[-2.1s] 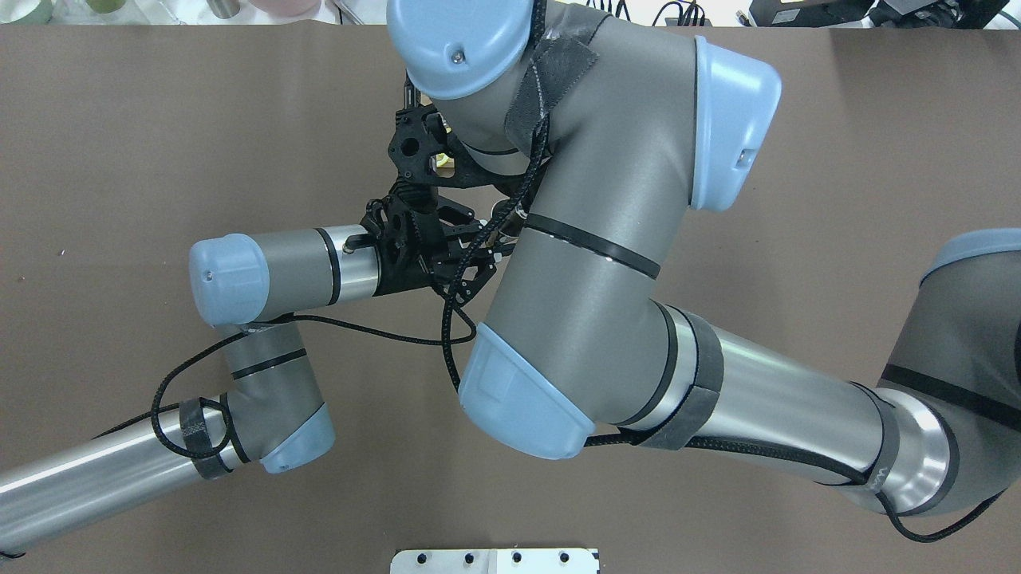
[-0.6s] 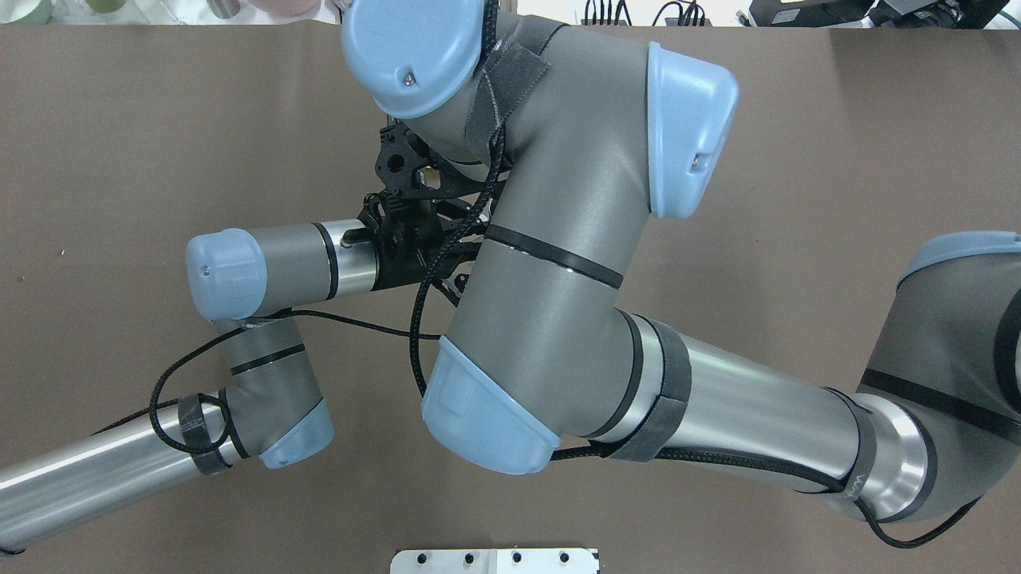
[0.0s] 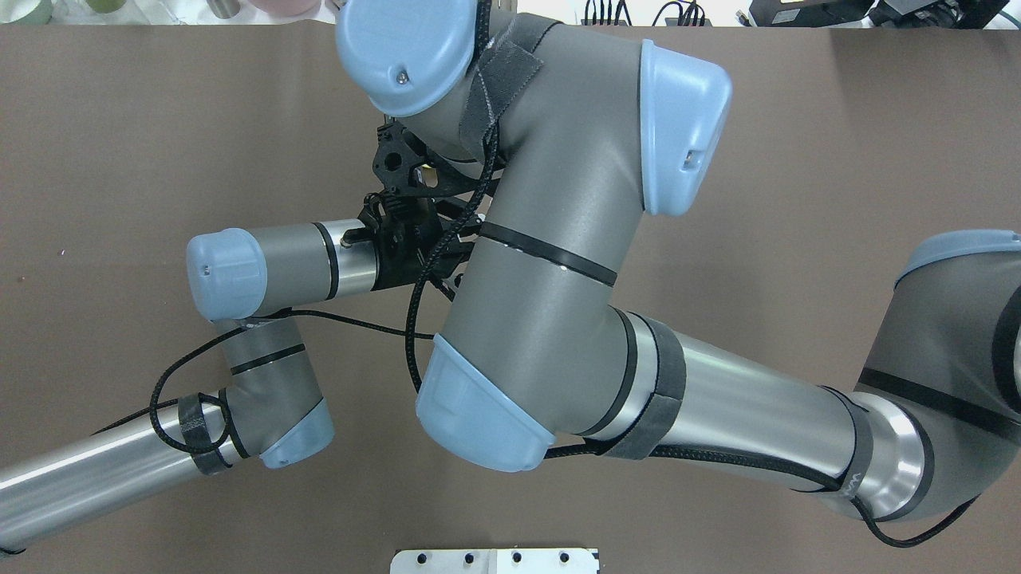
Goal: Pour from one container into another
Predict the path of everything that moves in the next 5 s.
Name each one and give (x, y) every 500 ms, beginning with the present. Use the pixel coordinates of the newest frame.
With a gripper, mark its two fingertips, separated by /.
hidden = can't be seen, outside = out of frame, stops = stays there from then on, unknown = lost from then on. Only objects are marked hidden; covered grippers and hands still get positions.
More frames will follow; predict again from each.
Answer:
metal jigger: hidden hidden hidden hidden hidden (506, 217) (504, 216) (454, 179) (380, 167) (304, 158) (258, 157)
clear glass cup: hidden hidden hidden hidden hidden (571, 132) (651, 99) (769, 96) (843, 99) (913, 104) (956, 110)
robot's left gripper: (507, 228)/(513, 242) (507, 227)/(513, 241) (507, 228)/(513, 242) (506, 228)/(512, 242) (505, 230)/(511, 243) (504, 231)/(510, 245) (503, 230)/(509, 244) (469, 201)/(475, 214) (375, 174)/(382, 186) (311, 156)/(318, 167) (244, 158)/(253, 168)
robot's right gripper: (548, 223)/(540, 184) (547, 222)/(539, 182) (542, 222)/(534, 182) (529, 222)/(522, 182) (528, 199)/(522, 158) (569, 175)/(565, 133) (645, 144)/(641, 101) (750, 136)/(745, 94) (828, 133)/(822, 94) (900, 131)/(892, 96) (967, 140)/(957, 108)

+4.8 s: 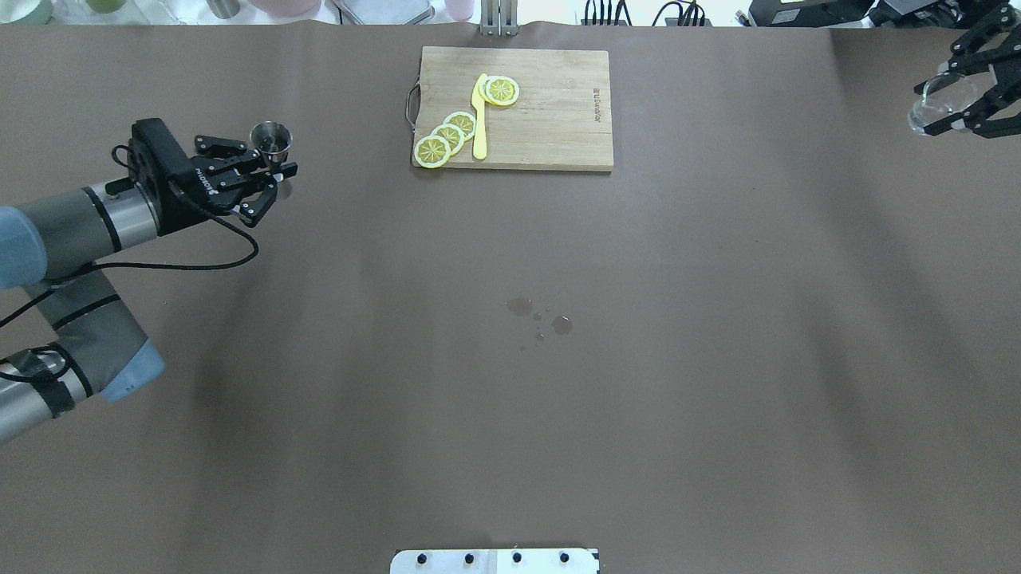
metal jigger: (274, 155) (224, 163) (230, 183) (210, 195) (187, 197) (174, 203) (165, 207) (155, 209) stops
clear glass cup: (940, 105) (989, 119) (992, 100) (990, 79) (967, 59) (944, 70) (923, 102) (902, 139) (875, 157) (868, 183) (871, 215)
robot's left gripper: (263, 158)/(271, 169) (237, 162)/(245, 170) (249, 180)/(259, 186) (224, 193)/(235, 199) (202, 193)/(213, 199) (194, 196)/(205, 203) (184, 204)/(194, 210) (175, 206)/(185, 210) stops
robot's right gripper: (951, 136)/(941, 103) (979, 144)/(969, 113) (975, 125)/(966, 93) (964, 98)/(960, 67) (942, 83)/(943, 51) (907, 89)/(912, 56) (906, 129)/(913, 94) (872, 161)/(882, 128) (847, 175)/(859, 145) (840, 198)/(851, 170) (844, 228)/(852, 201)

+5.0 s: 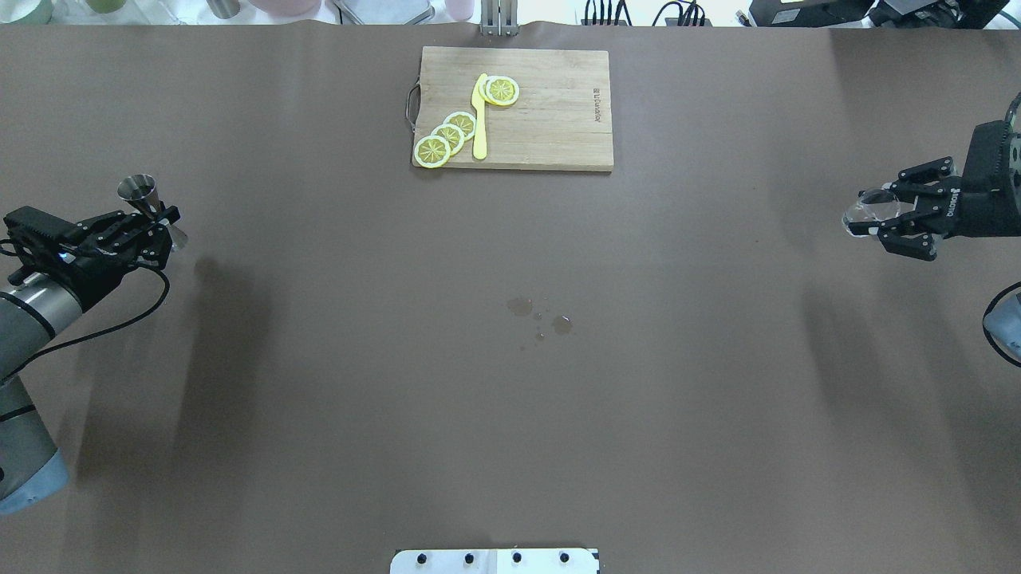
clear glass cup: (871, 214) (870, 226) (866, 230) (860, 235) (844, 246) (826, 244) (817, 245) stops
robot's right gripper: (843, 226)/(852, 199) (846, 242)/(853, 215) (843, 242)/(849, 216) (839, 249)/(845, 222) (816, 259)/(823, 231) (798, 255)/(804, 228) stops

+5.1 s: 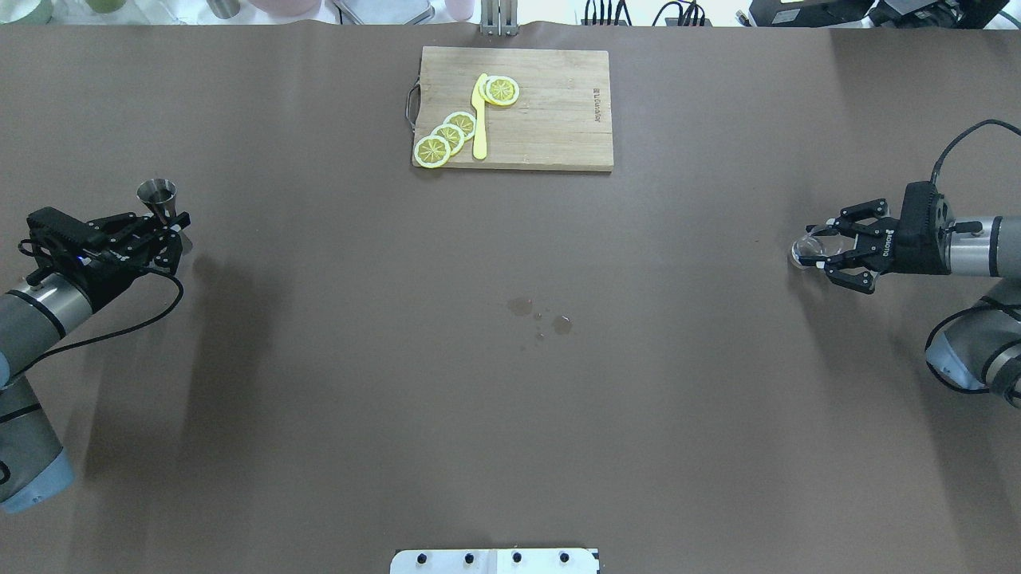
metal jigger: (166, 212) (160, 198) (127, 183) (118, 185) (128, 203) (133, 205) (139, 207) (147, 214) (152, 218) stops
robot's left gripper: (179, 211)/(190, 216) (176, 199)/(187, 204) (148, 183)/(160, 187) (124, 180)/(138, 185) (139, 196)/(152, 200) (145, 200)/(158, 203) (152, 203)/(165, 206) (153, 205)/(169, 209) (151, 205)/(172, 211) (148, 205)/(176, 213) (138, 206)/(184, 219)
robot's right gripper: (795, 259)/(801, 233) (794, 260)/(800, 234) (792, 261)/(798, 235) (789, 265)/(795, 239) (789, 265)/(795, 239) (790, 274)/(799, 232) (793, 276)/(803, 227) (804, 267)/(815, 217) (831, 244)/(842, 193) (843, 222)/(855, 173) (872, 192)/(893, 149)

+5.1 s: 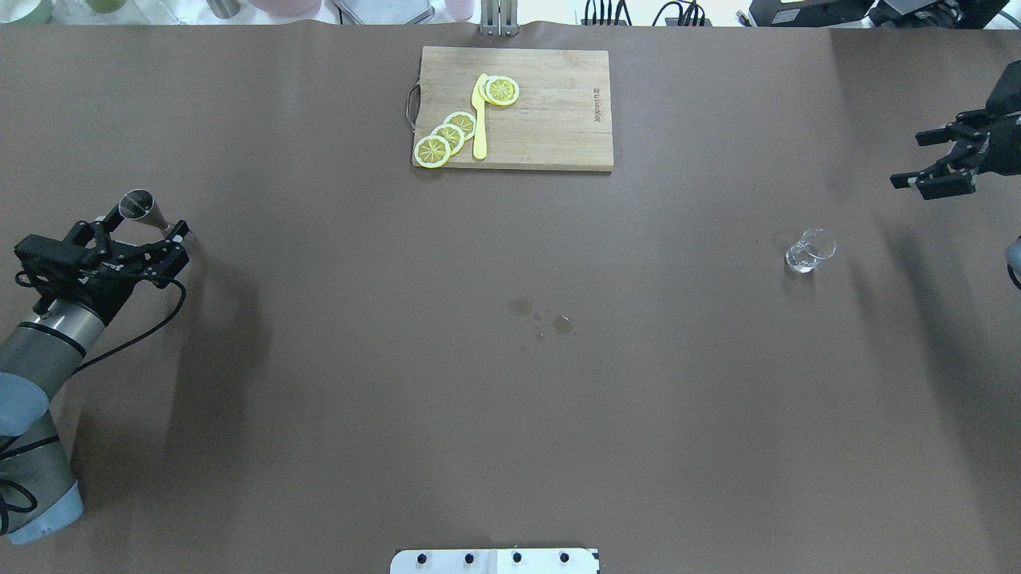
robot's left gripper: (134, 207)/(185, 221) (116, 209)/(174, 224) (74, 219)/(135, 237) (46, 238)/(113, 269) (81, 230)/(151, 268) (126, 209)/(191, 251) (138, 215)/(191, 252) (124, 215)/(175, 244) (12, 196)/(72, 209) outside outside
robot's right gripper: (882, 184)/(905, 144) (934, 157)/(969, 132) (1007, 150)/outside outside outside outside stops

